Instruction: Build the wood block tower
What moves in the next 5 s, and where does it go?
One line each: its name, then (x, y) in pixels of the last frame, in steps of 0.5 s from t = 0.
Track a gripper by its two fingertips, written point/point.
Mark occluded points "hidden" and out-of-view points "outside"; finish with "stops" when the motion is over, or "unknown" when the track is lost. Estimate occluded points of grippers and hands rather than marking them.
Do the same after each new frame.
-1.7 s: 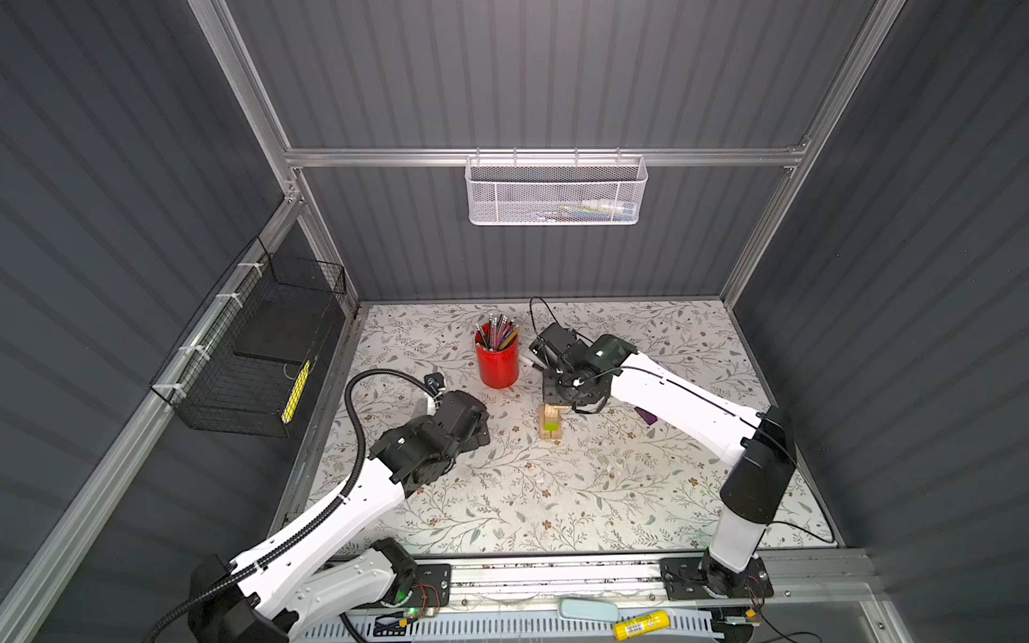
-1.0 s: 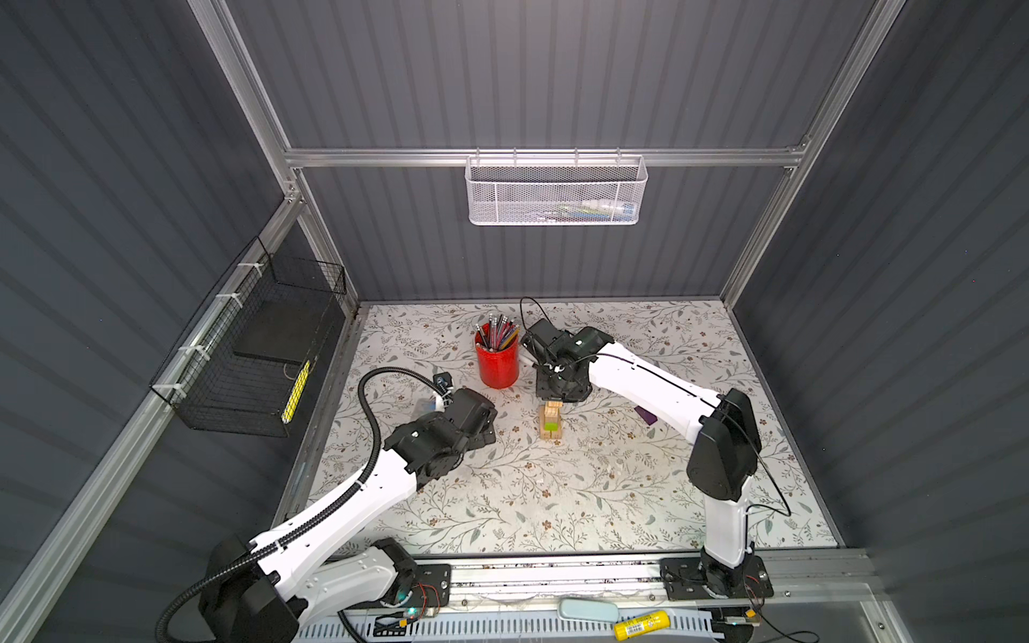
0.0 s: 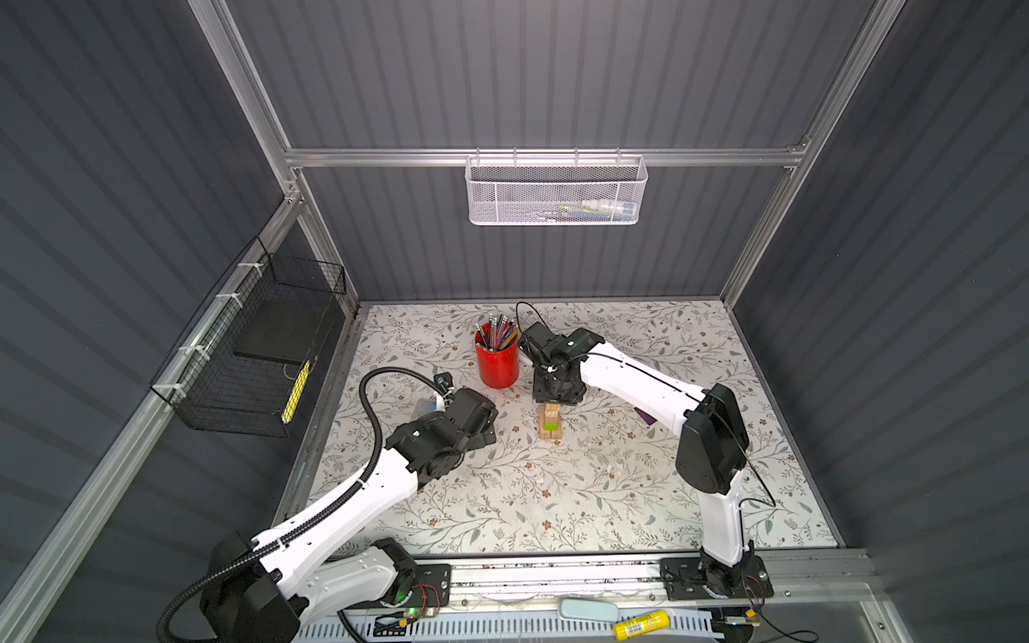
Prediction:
robot's left gripper: (440, 429)/(484, 420) (440, 429)/(483, 420) (440, 429)/(483, 420) (440, 429)/(483, 420) (443, 427)/(487, 417) (467, 420)/(509, 413) (498, 420)/(539, 417) (495, 417)/(537, 413) (488, 418)/(530, 414) (483, 416)/(526, 412) (480, 416)/(523, 411)
robot's right gripper: (543, 397)/(561, 399) (540, 398)/(560, 401) (541, 400)/(558, 402) (540, 402)/(559, 404) (543, 378)/(574, 382) (606, 391)/(646, 400) (627, 396)/(663, 409) (615, 399)/(649, 410) (624, 413)/(650, 419) (627, 413)/(644, 417) (631, 411)/(643, 414)

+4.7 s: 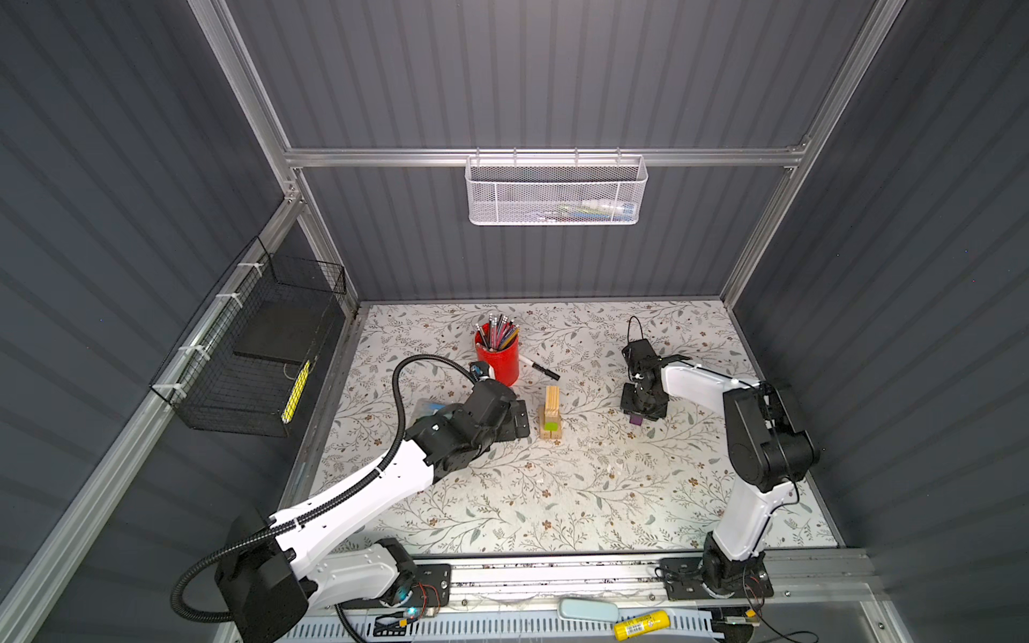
purple block: (637, 416) hidden hidden hidden (553, 397) stops
robot's left gripper: (482, 415)/(525, 411) (474, 415)/(518, 410) (454, 421)/(499, 415) (434, 436)/(479, 426) stops
robot's right gripper: (629, 412)/(643, 415) (632, 401)/(645, 403) (610, 384)/(624, 386) (557, 381)/(571, 382) (544, 394)/(557, 394) stops

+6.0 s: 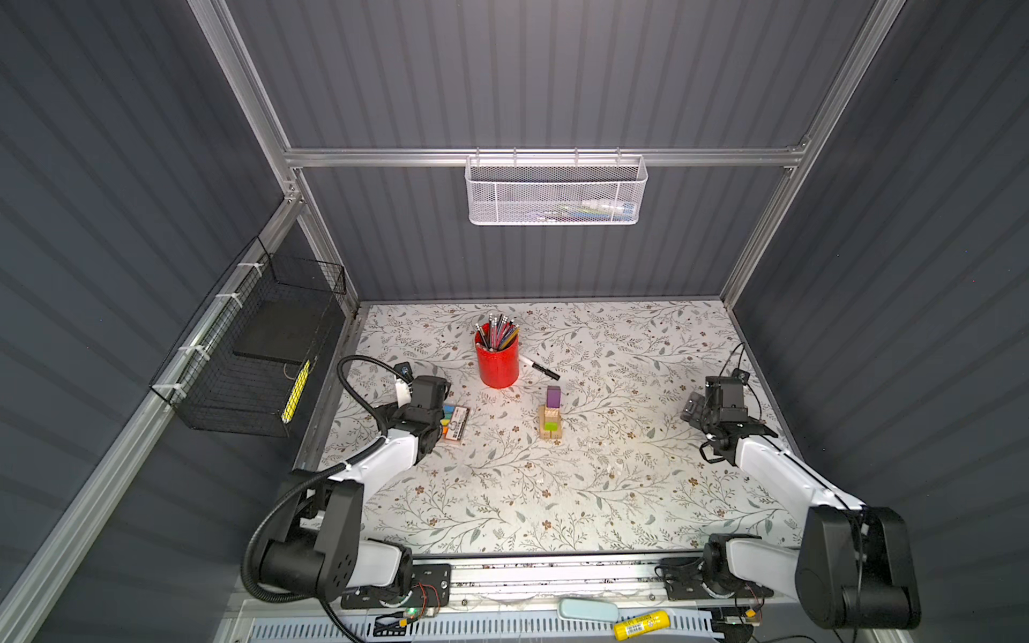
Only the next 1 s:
robot's right gripper: (695, 405)/(737, 423) (666, 389)/(704, 393) (668, 380)/(706, 383)

